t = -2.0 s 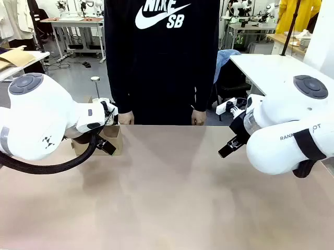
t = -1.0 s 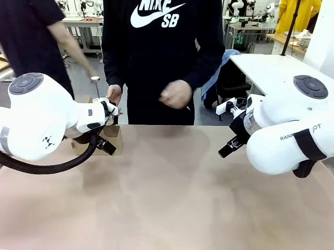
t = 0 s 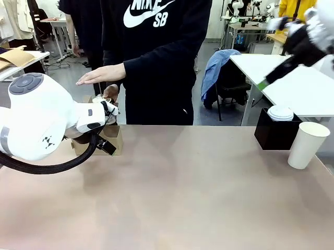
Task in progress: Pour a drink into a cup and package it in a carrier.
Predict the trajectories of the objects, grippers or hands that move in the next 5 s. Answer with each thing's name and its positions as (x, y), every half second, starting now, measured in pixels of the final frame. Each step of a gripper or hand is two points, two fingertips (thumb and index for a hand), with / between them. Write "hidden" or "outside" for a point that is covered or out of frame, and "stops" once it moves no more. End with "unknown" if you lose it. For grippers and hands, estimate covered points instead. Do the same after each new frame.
glass French press: (106, 113) (106, 113) (106, 113) (106, 113) (106, 113) (106, 113) (106, 113) (106, 113) (110, 100) (108, 69) (104, 55)
hand on the left: (104, 97)/(110, 102) (105, 97)/(110, 102) (105, 97)/(110, 102) (105, 97)/(110, 102) (105, 97)/(110, 103) (105, 98)/(111, 103) (105, 98)/(111, 103) (106, 98)/(112, 104) (110, 84)/(115, 88) outside outside
hand on the right: (89, 83)/(76, 84) (91, 83)/(78, 90) (94, 79)/(80, 94) (95, 81)/(82, 96) (95, 82)/(84, 96) (95, 83)/(87, 96) (95, 86)/(90, 96) (94, 87)/(90, 95) (99, 80)/(91, 83) (100, 45)/(90, 46) (101, 29)/(90, 25)
robot's right gripper: (274, 80)/(261, 88) (330, 98)/(330, 109) (332, 104)/(333, 116) outside outside outside outside (329, 132)/outside (321, 136)/(327, 148) (314, 140)/(320, 152) (301, 138)/(307, 150)

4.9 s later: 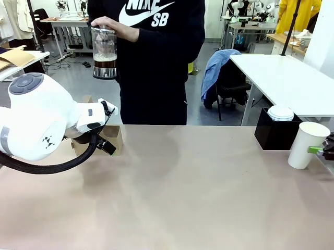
glass French press: (104, 53) (101, 60) (106, 64) (121, 63) (134, 62) (142, 65) (151, 69) (161, 73) (175, 81) (183, 86) (183, 88)
white paper cup: (307, 145) (306, 145) (305, 145) (307, 129) (282, 104) (229, 102) (211, 115) (207, 118) stops
hand on the left: outside (92, 43)/(90, 51) outside outside (127, 43)/(125, 51) (136, 45)/(135, 53) (143, 48)/(143, 56) (154, 51)/(152, 61) (167, 58)/(168, 68) (182, 64)/(181, 73) (190, 67)/(187, 75)
hand on the right: (102, 27)/(91, 24) (98, 34)/(87, 31) (103, 38)/(92, 36) (124, 38)/(114, 33) (140, 38)/(131, 34) (151, 41)/(142, 37) (160, 43)/(152, 40) (168, 47)/(162, 43) (181, 53)/(183, 57) (192, 56)/(199, 67) (195, 64)/(205, 76)
robot's right gripper: (303, 138)/(309, 150) (295, 140)/(300, 150) (295, 140)/(300, 150) (298, 127)/(302, 137) (274, 92)/(271, 98) (220, 97)/(214, 104) (204, 111)/(197, 118) stops

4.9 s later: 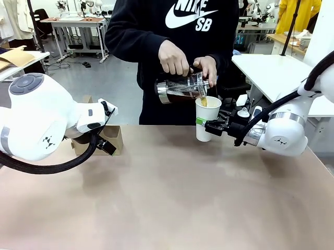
glass French press: (182, 88) (185, 87) (188, 85) (190, 84) (183, 92) (152, 101) (108, 113) (105, 114) stops
hand on the left: (189, 68)/(185, 76) (196, 67)/(192, 74) (203, 65)/(197, 73) (205, 65)/(198, 73) (186, 69)/(180, 78) (143, 81)/(144, 91) (102, 94)/(105, 100) (101, 101)/(103, 107) (116, 118)/(115, 123) (145, 123)/(142, 128) (159, 120)/(156, 124)
hand on the right: (195, 64)/(205, 76) (198, 66)/(209, 78) (202, 67)/(213, 81) (202, 67)/(213, 82) (187, 66)/(197, 75) (153, 75)/(146, 78) (121, 91)/(112, 97) (173, 103)/(171, 111) (194, 108)/(196, 115) (260, 96)/(271, 95) (275, 100)/(286, 103)

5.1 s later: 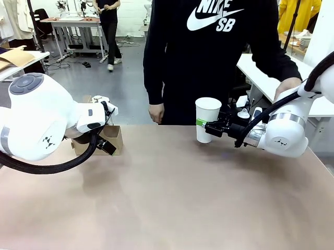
glass French press: (104, 114) (104, 114) (104, 114) (104, 114) (104, 114) (104, 114) (104, 114) (106, 114) (114, 112) (135, 109) (177, 99)
white paper cup: (207, 120) (207, 120) (207, 121) (208, 122) (208, 121) (208, 120) (209, 116) (217, 92) (230, 63) (236, 54) (235, 55)
white plastic lid: hidden hidden (208, 103) (209, 106) (209, 105) (209, 104) (210, 99) (218, 70) (233, 35) (239, 24) (239, 25)
hand on the left: (161, 119)/(159, 123) (181, 112)/(182, 130) (194, 109)/(197, 135) (194, 111)/(195, 135) (178, 117)/(177, 128) (151, 122)/(148, 126) (109, 100)/(112, 107) (106, 96)/(110, 103) (116, 91)/(121, 100) (135, 86)/(134, 96) (169, 83)/(168, 92)
hand on the right: (275, 102)/(284, 106) (231, 96)/(236, 106) (201, 97)/(204, 107) (198, 103)/(201, 111) (215, 104)/(218, 109) outside outside (214, 124)/(218, 126) (211, 124)/(215, 126) (208, 121)/(209, 124) (204, 111)/(203, 114)
robot's right gripper: (203, 114)/(197, 121) (203, 114)/(197, 121) (203, 114)/(197, 121) (204, 115)/(197, 122) (204, 115)/(197, 122) (204, 115)/(197, 122) (204, 113)/(198, 120) (211, 85)/(206, 91) (224, 53)/(221, 56) (226, 50)/(224, 54) (226, 51)/(223, 55)

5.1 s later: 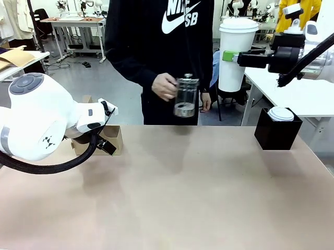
cardboard cup carrier: (97, 134) (97, 134) (97, 134) (97, 134) (97, 134) (97, 134) (96, 135) (115, 140) (133, 146) (152, 152) (153, 165)
white paper cup with lid: hidden (81, 129) (81, 129) (81, 129) (81, 129) (81, 129) (81, 129) (99, 134) (117, 140) (135, 146) (137, 157)
hand on the left: (176, 83)/(175, 91) (216, 65)/(216, 70) outside outside outside outside outside outside outside outside outside
hand on the right: (204, 108)/(201, 112) (195, 89)/(193, 93) outside outside outside outside outside outside outside (249, 72)/(254, 77) (232, 89)/(235, 92)
robot's left gripper: (114, 154)/(97, 142) (106, 132)/(87, 124) (94, 93)/(70, 88) (101, 99)/(78, 97) (94, 105)/(89, 104) (95, 106)/(90, 106) (92, 107)/(92, 107) (92, 98)/(92, 98) (112, 91)/(112, 91) (149, 117)/(148, 117) (155, 135)/(155, 135)

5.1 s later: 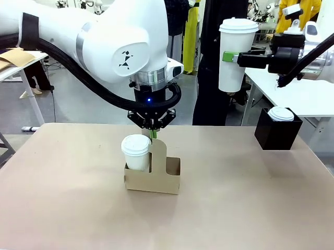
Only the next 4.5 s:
white paper cup: (235, 55) (235, 55) (235, 55) (224, 69) (194, 101) (186, 111) (184, 117) (176, 129) (168, 140) (168, 147)
white plastic lid: (239, 26) (239, 26) (239, 26) (228, 40) (194, 76) (186, 88) (185, 93) (177, 107) (168, 119) (168, 128)
hand on the left: outside outside outside outside outside outside (148, 95)/(147, 98) (152, 94)/(152, 98) (150, 105)/(149, 109) (140, 119)/(139, 124)
hand on the right: (229, 93)/(231, 95) (230, 93)/(233, 95) (227, 92)/(230, 94) (207, 86)/(208, 91) outside outside (204, 92)/(206, 95) (201, 101)/(203, 104) (206, 104)/(209, 108) (195, 108)/(197, 113)
robot's left gripper: (156, 136)/(155, 136) (155, 135)/(155, 135) (167, 130)/(143, 129) (155, 104)/(131, 103) (103, 104)/(85, 95) (83, 117)/(72, 104) (85, 115)/(73, 102) (74, 123)/(66, 109) (73, 127)/(66, 111) (73, 127)/(67, 112)
robot's right gripper: (226, 51)/(223, 55) (226, 51)/(223, 55) (226, 51)/(223, 55) (212, 67)/(212, 71) (181, 99)/(182, 107) (176, 105)/(178, 114) (174, 109)/(177, 118) (163, 123)/(169, 134) (155, 133)/(162, 144) (156, 142)/(163, 153)

